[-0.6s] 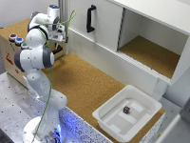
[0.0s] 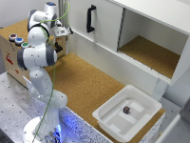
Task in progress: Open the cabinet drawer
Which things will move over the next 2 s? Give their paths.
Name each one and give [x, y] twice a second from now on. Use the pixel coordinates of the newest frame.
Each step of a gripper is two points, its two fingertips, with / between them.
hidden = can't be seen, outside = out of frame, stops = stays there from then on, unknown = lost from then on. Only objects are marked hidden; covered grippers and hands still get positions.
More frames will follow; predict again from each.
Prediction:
gripper: [55, 39]/[45, 41] [50, 39]/[42, 43] [52, 41]/[44, 44] [53, 43]/[49, 45] [52, 46]/[52, 46]

